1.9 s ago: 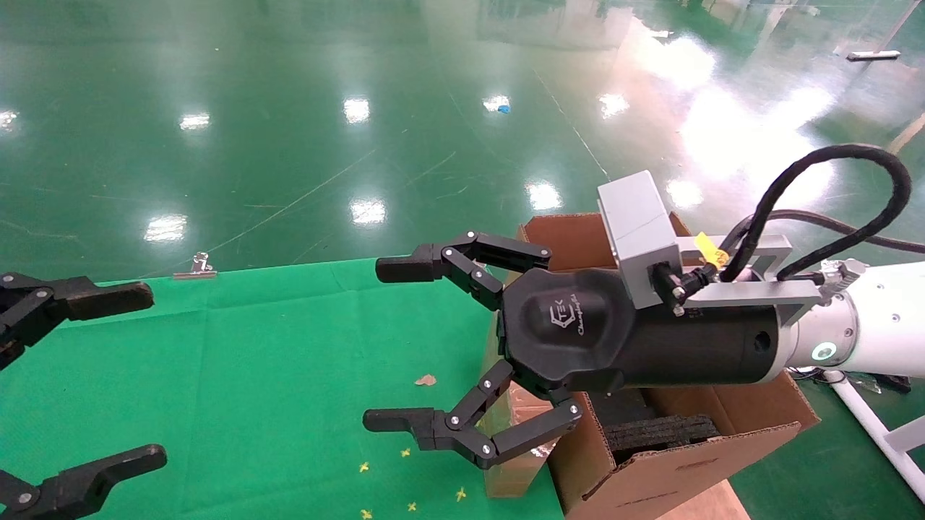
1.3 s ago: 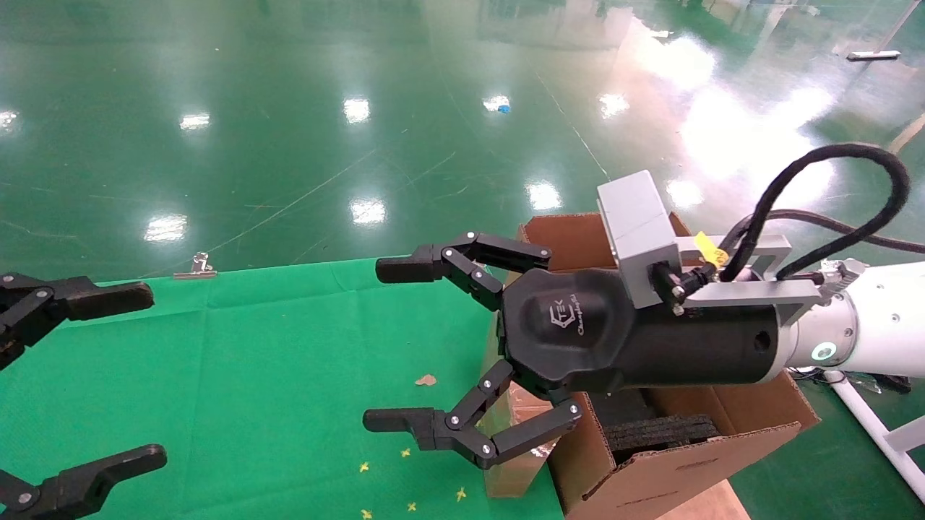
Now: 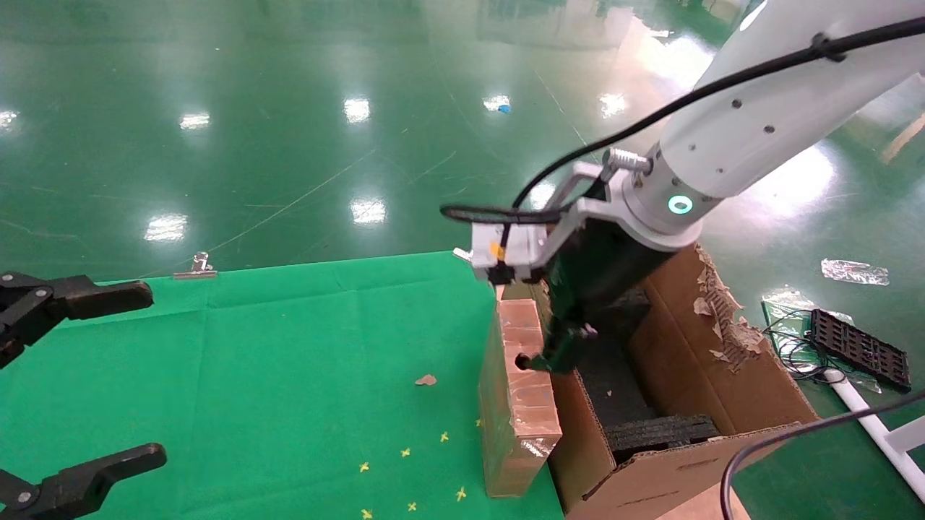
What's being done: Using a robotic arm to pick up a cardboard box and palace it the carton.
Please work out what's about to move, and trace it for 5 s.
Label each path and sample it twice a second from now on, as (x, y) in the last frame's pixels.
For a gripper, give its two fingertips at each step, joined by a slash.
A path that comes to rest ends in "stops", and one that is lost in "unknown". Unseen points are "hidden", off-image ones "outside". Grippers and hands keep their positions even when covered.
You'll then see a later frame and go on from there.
small taped cardboard box: (517, 397) (518, 398) (519, 399) (522, 399) (524, 399) (528, 399) (556, 376) (615, 315) (674, 254) (699, 296) (694, 338)
robot's left gripper: outside/(33, 365) outside/(33, 365) outside/(33, 365) outside/(33, 365) outside/(33, 365) (46, 519)/(41, 370) (68, 484)/(62, 387) (80, 446)/(77, 413) (81, 433)/(80, 424) (80, 442)/(78, 416) (71, 477)/(66, 391)
robot's right gripper: (520, 385)/(515, 319) (545, 418)/(538, 353) (524, 393)/(547, 341) (501, 387)/(546, 365) (505, 402)/(551, 379) (511, 411)/(548, 390) (512, 359)/(529, 348) (566, 168)/(576, 162) (674, 211)/(684, 208) (710, 294)/(721, 292) (704, 339)/(714, 337)

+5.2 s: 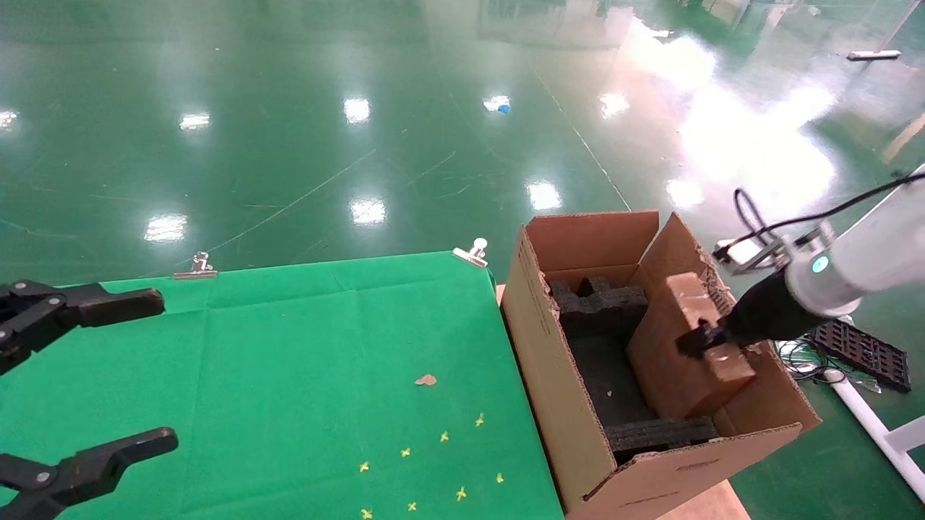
small taped cardboard box: (688, 348) (672, 355) (671, 355) (658, 367) (647, 377) stops
robot's left gripper: (62, 494)/(56, 381) outside/(37, 368) stops
robot's right gripper: (693, 354)/(702, 353) (671, 369)/(680, 367) (674, 362)/(686, 360) (664, 327)/(691, 322) (621, 196)/(662, 182) (532, 189)/(572, 171) (434, 259)/(466, 234) (377, 303)/(403, 261) (367, 353)/(383, 276) (387, 429)/(390, 308) (387, 428)/(390, 307)

